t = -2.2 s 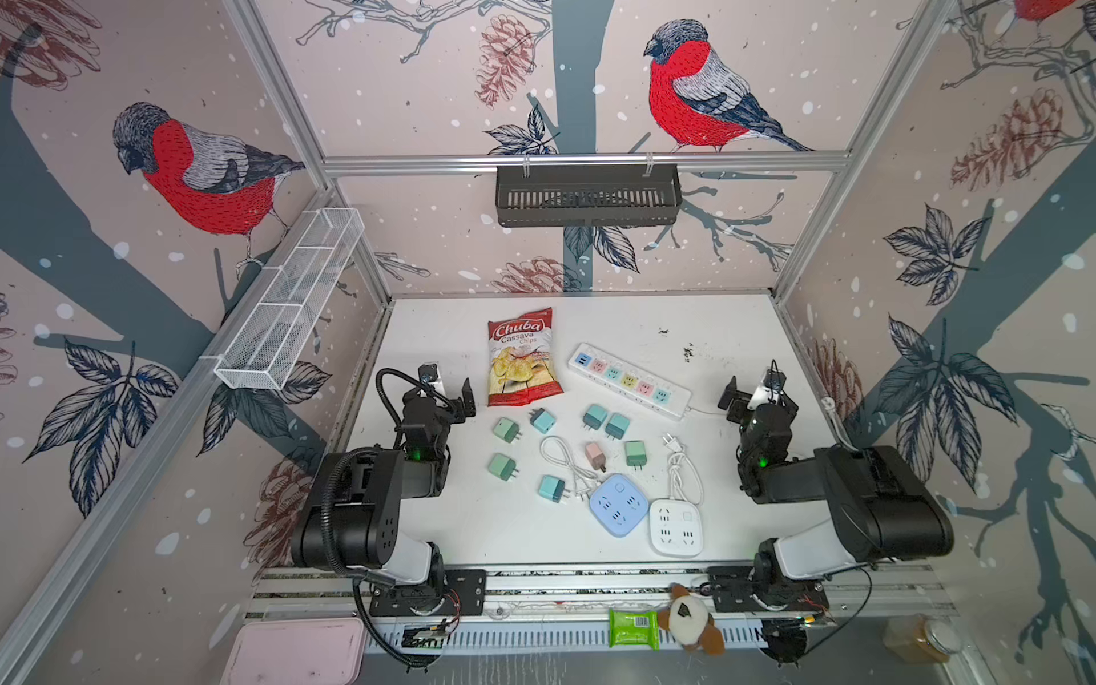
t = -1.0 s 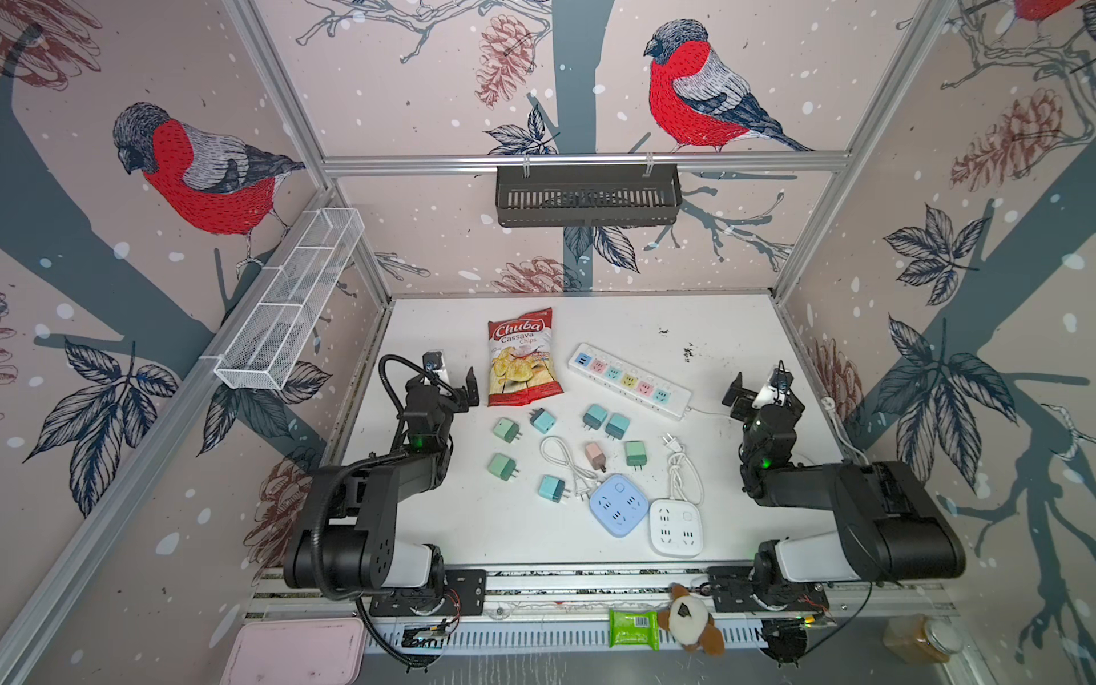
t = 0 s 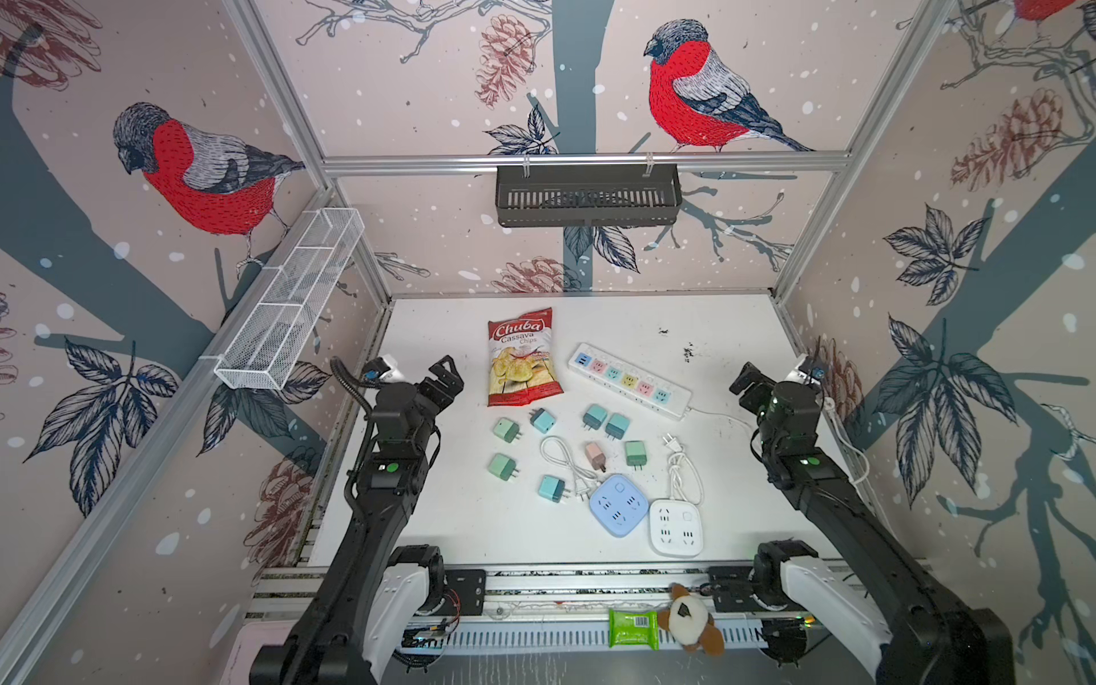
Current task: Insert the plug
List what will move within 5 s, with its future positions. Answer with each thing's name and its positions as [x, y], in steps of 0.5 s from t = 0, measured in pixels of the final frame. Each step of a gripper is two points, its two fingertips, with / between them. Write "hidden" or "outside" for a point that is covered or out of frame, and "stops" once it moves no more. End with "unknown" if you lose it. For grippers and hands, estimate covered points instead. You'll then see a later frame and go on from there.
white square power strip: [675, 527] [675, 527] [675, 527] [675, 527] [675, 527] [675, 527] [673, 521] [670, 509] [666, 488] stops
left gripper: [423, 373]/[449, 354] [439, 395]/[467, 377] [469, 387]/[499, 376] [488, 382]/[517, 374] [495, 377]/[526, 372] stops
right gripper: [748, 363]/[772, 382] [734, 392]/[758, 414] [706, 397]/[730, 412] [672, 406]/[697, 412] [664, 428]/[687, 433] [661, 471]/[687, 474] [664, 477]/[684, 479] [673, 464]/[682, 466] [668, 445]/[676, 447] [661, 435]/[685, 438] [644, 442]/[670, 444]

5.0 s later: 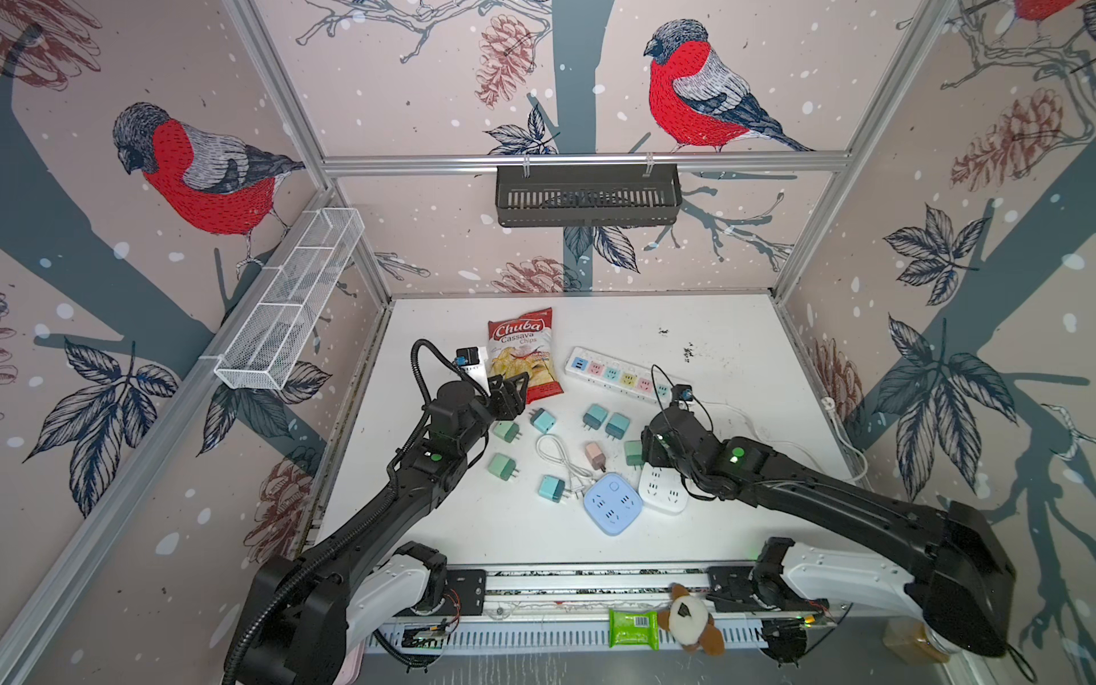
green plug adapter: [635, 454] hidden hidden hidden hidden [656, 423] [662, 432] [656, 436] [648, 425] [638, 427] [624, 431]
left gripper: [493, 377]/[526, 372] [493, 377]/[526, 372] [493, 377]/[526, 372] [489, 378]/[521, 372] [486, 379]/[517, 373] [514, 376]/[544, 380] [563, 377]/[588, 390] [596, 386]/[617, 403] [620, 398]/[639, 417] [622, 407]/[639, 424] [614, 416]/[629, 432]
right gripper: [644, 442]/[670, 444] [623, 451]/[651, 452] [621, 458]/[648, 458] [624, 454]/[646, 454] [629, 440]/[651, 439] [645, 428]/[668, 424] [650, 439]/[674, 427] [644, 445]/[667, 429] [636, 434]/[657, 415] [646, 431]/[670, 415] [663, 428]/[696, 417]

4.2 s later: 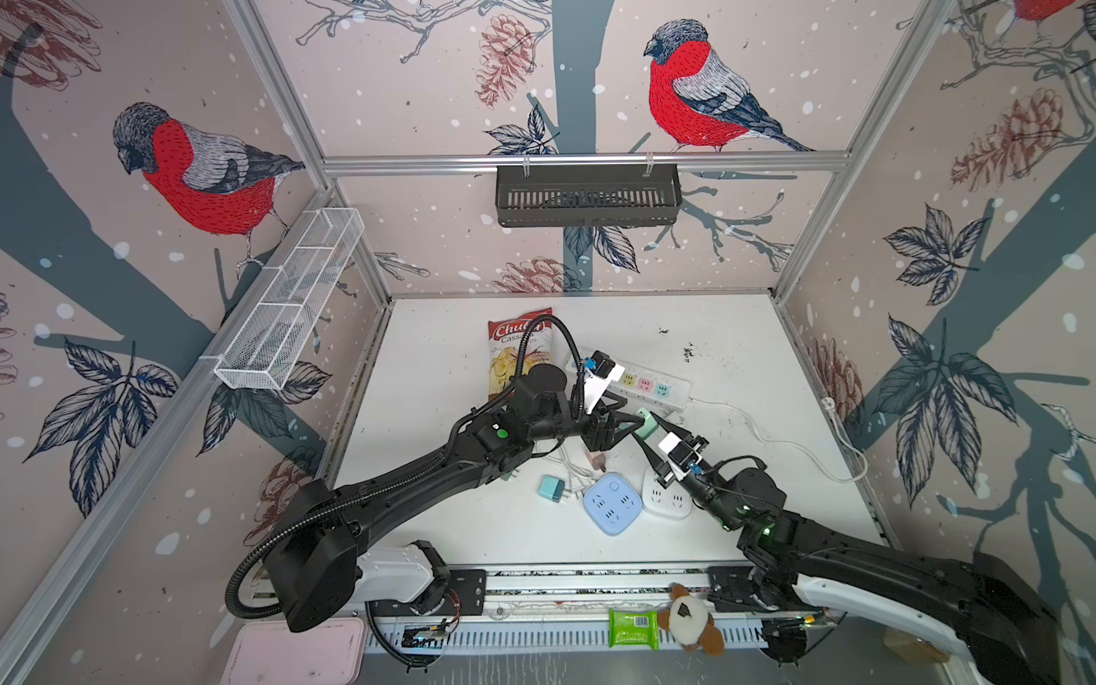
green plug adapter: [647, 425] [632, 429] [618, 433] [603, 437] hidden hidden hidden hidden hidden hidden hidden
left gripper: [627, 401]/[646, 420] [619, 410]/[635, 428] [611, 420]/[625, 436] [603, 430]/[615, 444] [625, 454]/[632, 470] [646, 479]/[649, 496] [670, 484]/[670, 503] [675, 481]/[675, 500] [676, 483]/[676, 501] stops
right gripper: [635, 433]/[654, 414] [652, 430]/[680, 416] [670, 426]/[707, 418] [687, 423]/[733, 420] [695, 408]/[730, 412] [704, 394]/[728, 405] [707, 384]/[724, 400] stops

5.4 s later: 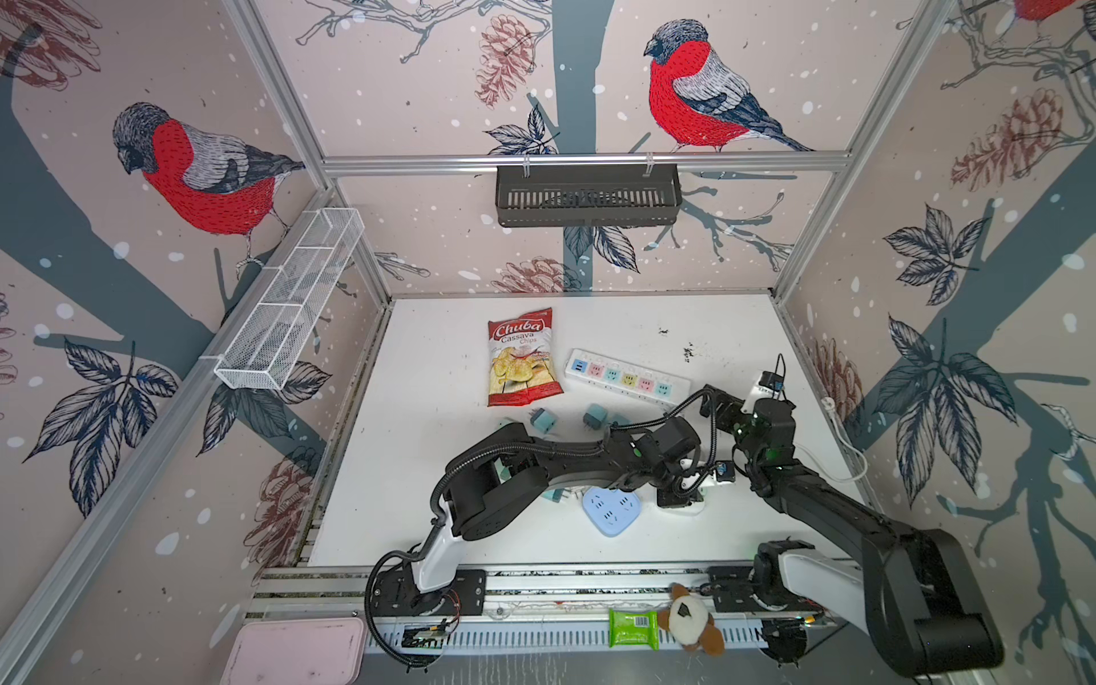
left gripper: [690, 479]/[690, 500] [672, 476]/[678, 499] [624, 432]/[647, 471] [520, 384]/[570, 392] [471, 382]/[518, 380] [464, 381]/[510, 380] [465, 378]/[511, 380] [469, 375]/[514, 380] stops
right gripper: [706, 384]/[723, 399] [705, 385]/[722, 399] [704, 385]/[721, 399] [695, 385]/[714, 399] [664, 388]/[687, 398] [627, 412]/[653, 416] [605, 427]/[632, 427] stops

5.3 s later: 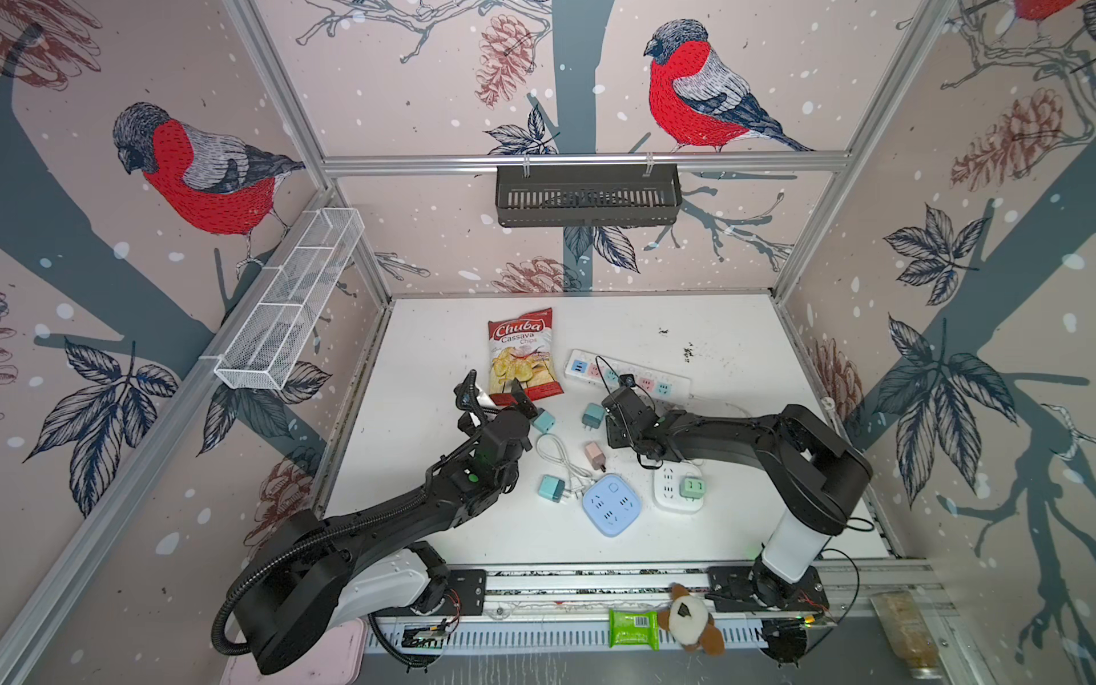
teal plug adapter: hidden hidden hidden [651, 407] [657, 413] [663, 420] [670, 421] [673, 423] [671, 423] [666, 426] [638, 430]
left gripper: [473, 370]/[515, 380] [470, 370]/[519, 379] [483, 371]/[534, 378] [515, 380]/[560, 387] [554, 390]/[589, 403] [592, 399]/[619, 420] [622, 406]/[643, 427] [651, 409]/[668, 430] [661, 414]/[672, 430] [666, 419]/[671, 431] [639, 421]/[647, 434]
right gripper: [606, 433]/[628, 433] [608, 432]/[630, 432] [622, 418]/[644, 417] [641, 409]/[663, 404] [646, 417]/[668, 408] [651, 425]/[674, 412] [657, 427]/[679, 413] [662, 435]/[681, 416] [661, 436]/[679, 414] [658, 437]/[673, 414] [656, 436]/[696, 400]

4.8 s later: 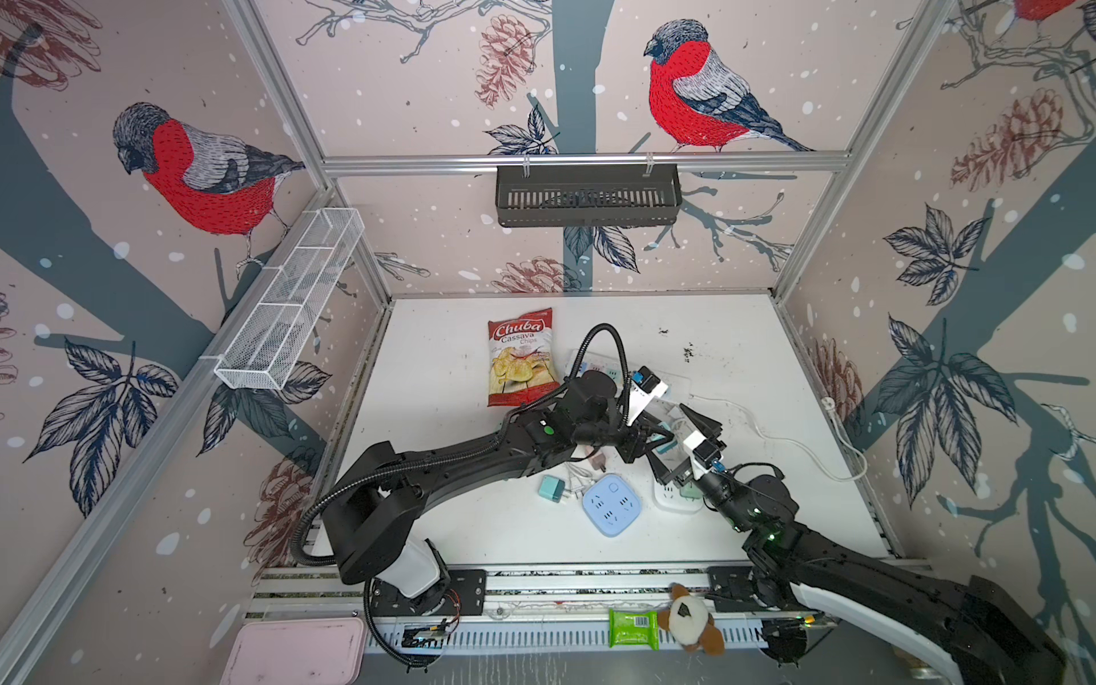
teal plug adapter: [658, 437] [599, 417] [630, 435] hidden hidden hidden hidden hidden hidden hidden [692, 488]
left gripper: [661, 426]/[666, 440] [596, 410]/[609, 420] [628, 426]/[642, 442] [652, 457]/[660, 474] [670, 480]/[672, 499] [668, 480]/[670, 499] [668, 478]/[670, 497] [669, 478]/[671, 497] [670, 476]/[671, 494] [680, 475]/[683, 495] [685, 473]/[691, 503]
right gripper: [646, 452]/[682, 404] [677, 405]/[724, 391] [704, 378]/[726, 396] stops

